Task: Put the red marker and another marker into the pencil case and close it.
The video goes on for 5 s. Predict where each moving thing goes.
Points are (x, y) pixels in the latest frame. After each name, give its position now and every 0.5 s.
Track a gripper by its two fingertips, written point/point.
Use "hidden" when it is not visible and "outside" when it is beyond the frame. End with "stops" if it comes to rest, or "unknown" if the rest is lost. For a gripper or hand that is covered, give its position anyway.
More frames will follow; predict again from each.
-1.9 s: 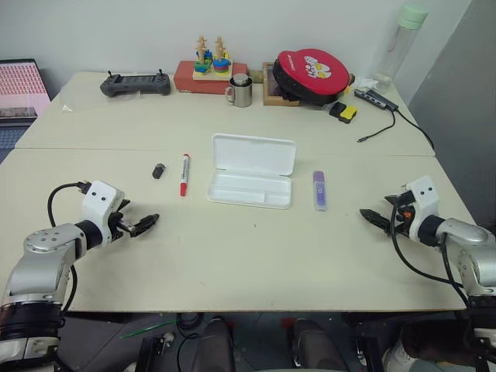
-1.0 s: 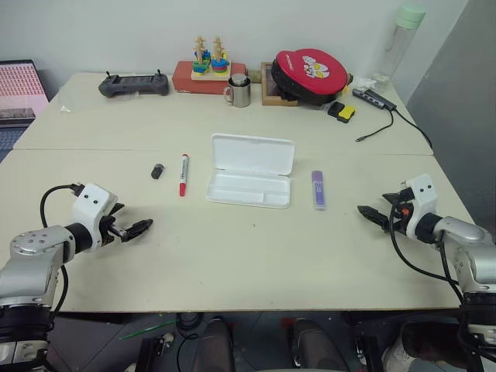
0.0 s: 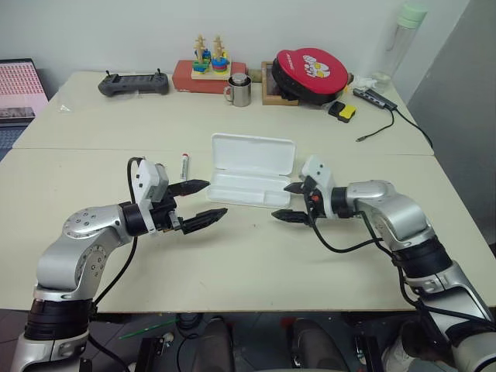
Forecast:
white plastic pencil case: (251, 171) (252, 172) (257, 174) (248, 195) (247, 203) stops
red and white marker: (184, 175) (184, 175) (184, 175) (181, 176) (184, 175) (187, 174) (187, 174) (190, 170) (235, 175) (257, 202) (250, 217)
left gripper: (210, 183)/(228, 210) (209, 180)/(227, 206) (208, 177)/(227, 201) (198, 185)/(218, 204) (169, 187)/(194, 198) (166, 183)/(194, 189) (177, 182)/(195, 186) (184, 180)/(192, 182) (218, 181)/(224, 187) (239, 199)/(242, 208) (236, 205)/(237, 220)
right gripper: (284, 188)/(271, 214) (275, 197)/(268, 213) (268, 204)/(267, 210) (266, 226)/(264, 232) (260, 206)/(255, 224) (261, 149)/(246, 178) (260, 136)/(242, 167) (262, 134)/(244, 165) (284, 142)/(268, 176) (297, 163)/(283, 198) (299, 171)/(284, 205)

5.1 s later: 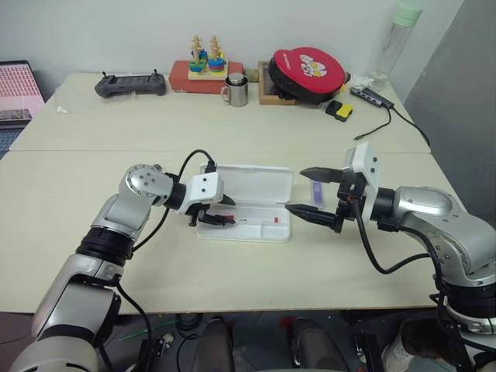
purple marker: (317, 190) (315, 189) (319, 190) (329, 161) (295, 154) (261, 189) (227, 225) (229, 229) stops
left gripper: (236, 205)/(236, 222) (270, 167)/(279, 201) (274, 157)/(288, 188) (277, 151)/(292, 184) (239, 167)/(254, 199) (209, 188)/(225, 218) (179, 208)/(196, 237) (176, 198)/(196, 224) (161, 175)/(188, 187) (153, 170)/(185, 175) (153, 160)/(184, 162)
right gripper: (299, 172)/(284, 206) (325, 177)/(308, 188) (324, 194)/(312, 198) (335, 164)/(327, 170) (302, 158)/(294, 166) (268, 189)/(263, 200) (235, 219)/(232, 233) (236, 203)/(228, 233) (232, 148)/(212, 181) (240, 144)/(219, 176) (241, 146)/(220, 177)

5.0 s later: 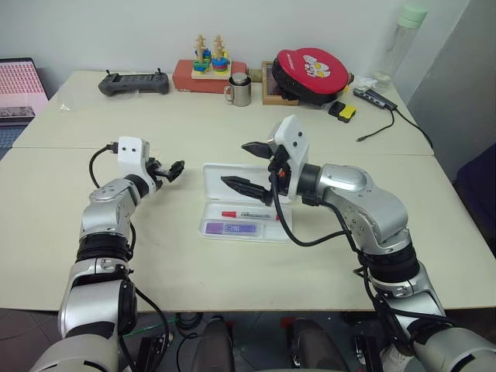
white plastic pencil case: (248, 203) (248, 203) (248, 203) (248, 203) (250, 204) (245, 203) (245, 203) (245, 203) (245, 203) (245, 209) (244, 219)
small black eraser: (153, 167) (155, 167) (163, 165) (172, 162) (234, 124) (280, 197) (278, 212) (276, 227) (278, 231) stops
left gripper: (153, 160)/(184, 162) (152, 167)/(177, 170) (159, 167)/(172, 170) (167, 165)/(176, 167) (227, 130)/(232, 134) (272, 188)/(276, 200) (270, 191)/(275, 212) (269, 194)/(275, 225) (208, 167)/(224, 191) (187, 160)/(206, 181) (200, 170)/(217, 193)
right gripper: (241, 146)/(220, 177) (242, 146)/(221, 177) (244, 146)/(222, 177) (247, 144)/(225, 176) (279, 140)/(259, 177) (298, 160)/(279, 195) (298, 161)/(278, 194) (298, 162)/(278, 194) (275, 138)/(264, 150) (258, 160)/(254, 165) (253, 201)/(250, 206)

